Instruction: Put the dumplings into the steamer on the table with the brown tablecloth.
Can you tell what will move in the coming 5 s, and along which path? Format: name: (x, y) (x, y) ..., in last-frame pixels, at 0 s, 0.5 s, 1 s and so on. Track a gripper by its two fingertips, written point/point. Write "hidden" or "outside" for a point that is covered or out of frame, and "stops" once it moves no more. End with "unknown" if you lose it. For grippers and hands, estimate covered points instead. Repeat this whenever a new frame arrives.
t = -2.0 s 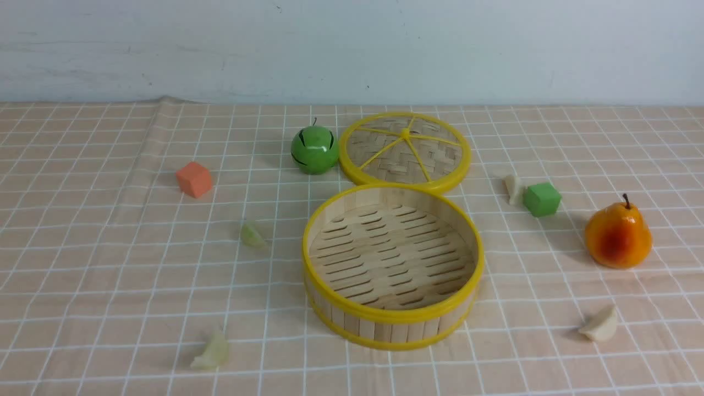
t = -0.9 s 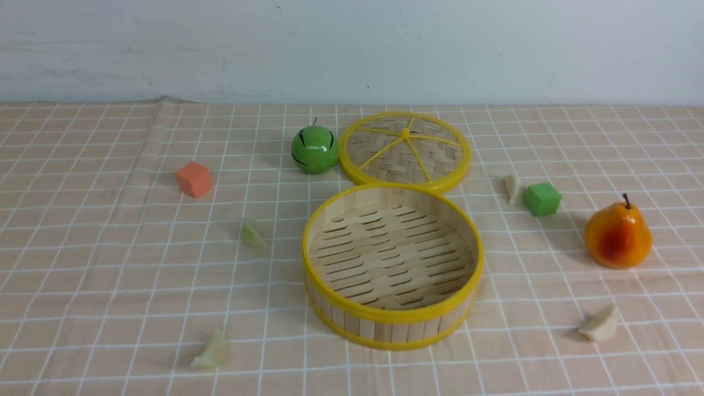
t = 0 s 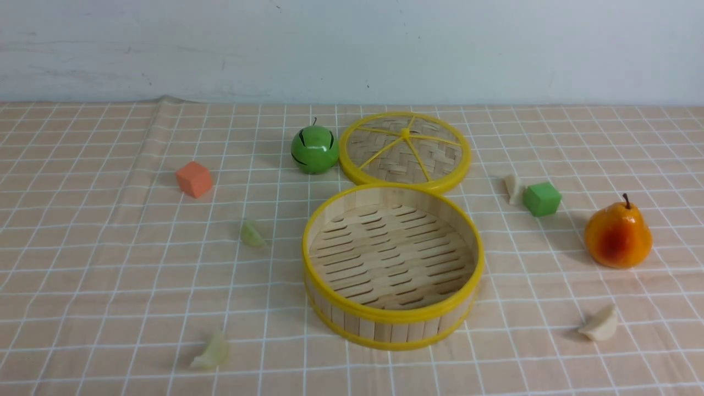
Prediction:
pale green dumpling: (253, 234) (253, 234) (253, 234) (253, 234) (253, 234) (256, 223) (289, 191) (349, 234) stops
robot's left gripper: outside outside outside (162, 229)/(162, 229) (239, 203)/(259, 199) (239, 242)/(267, 237) (307, 180)/(322, 180) (346, 238)/(367, 240) (277, 219)/(316, 228) (198, 346)/(236, 361) (195, 350)/(231, 359)
robot's right gripper: outside outside outside (599, 280)/(600, 280) (571, 323)/(572, 322) (566, 319)/(569, 318) (561, 315)/(565, 314) (557, 308)/(561, 306) (555, 305)/(560, 303) (551, 308)/(556, 306) (547, 307)/(554, 304)

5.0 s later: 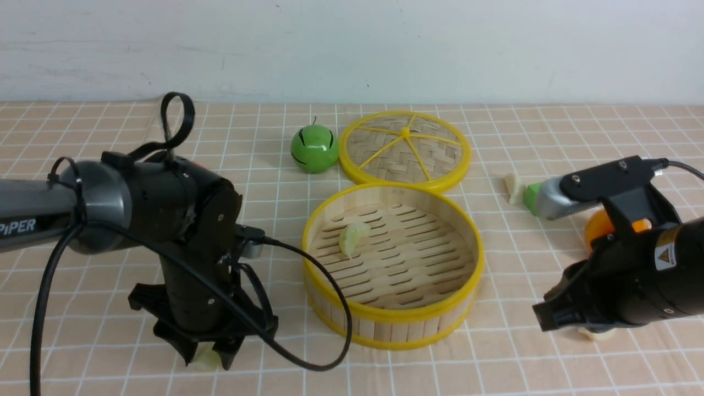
pale green dumpling: (206, 353) (222, 354) (217, 354) (217, 354) (270, 293) (323, 232) (333, 249) (343, 266) (346, 270) stops
robot's left gripper: (195, 350)/(231, 359) (237, 333)/(238, 333) (301, 275)/(301, 275) (208, 339)/(244, 345) (224, 320)/(248, 323) (325, 228)/(348, 225) (352, 263)/(374, 262) (354, 267)/(389, 270) (306, 131)/(337, 137) (116, 203)/(124, 206) (118, 301)/(118, 301)
robot's right gripper: (547, 307)/(554, 304) (546, 307)/(553, 304) (540, 307)/(548, 304) (540, 311)/(549, 307) (538, 310)/(548, 306) (523, 322)/(534, 318) (521, 324)/(532, 320) (520, 324)/(533, 320) (535, 302)/(551, 295) (537, 197)/(576, 193) (491, 157)/(524, 157)

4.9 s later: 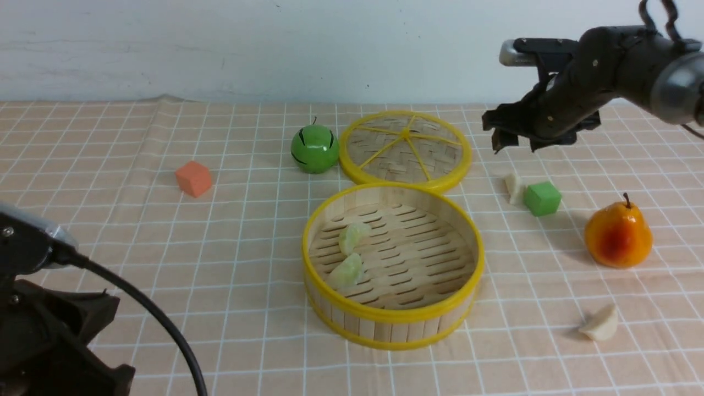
white dumpling: (513, 188) (502, 173) (492, 158) (456, 175) (405, 213) (384, 228) stops
white dumpling: (600, 324) (600, 324) (600, 324) (600, 324) (600, 324) hidden hidden hidden hidden hidden (400, 260)
robot's left gripper: (107, 307)/(107, 307) (116, 296)/(116, 297) (109, 298)/(109, 298) (97, 292)/(97, 292) (74, 279)/(74, 279) (72, 298)/(74, 299) (84, 292)/(87, 293) (85, 293)/(89, 294) (84, 290)/(90, 292) stops
robot's right gripper: (495, 145)/(530, 145) (506, 188)/(522, 186) (504, 162)/(518, 161) (393, 203)/(405, 202) (395, 233)/(416, 229) (516, 157)/(548, 147) (593, 313)/(635, 316) (565, 318)/(597, 327) (549, 272)/(576, 275) (398, 241)/(422, 236) (391, 223)/(425, 217)

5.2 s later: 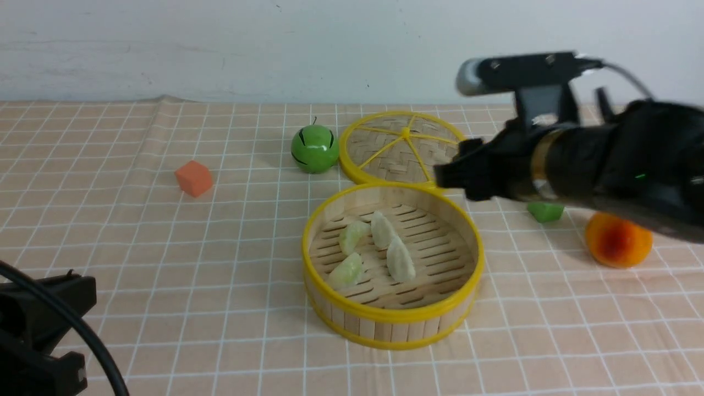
robot's left gripper: (83, 286)/(91, 288) (82, 286)/(92, 288) (82, 286)/(92, 289) (80, 287)/(93, 289) (76, 289)/(89, 292) (75, 289)/(89, 292) (71, 325)/(86, 329) outside outside stops
robot's right gripper: (453, 167)/(493, 162) (614, 363)/(614, 362) (613, 375)/(613, 375) outside outside outside stops

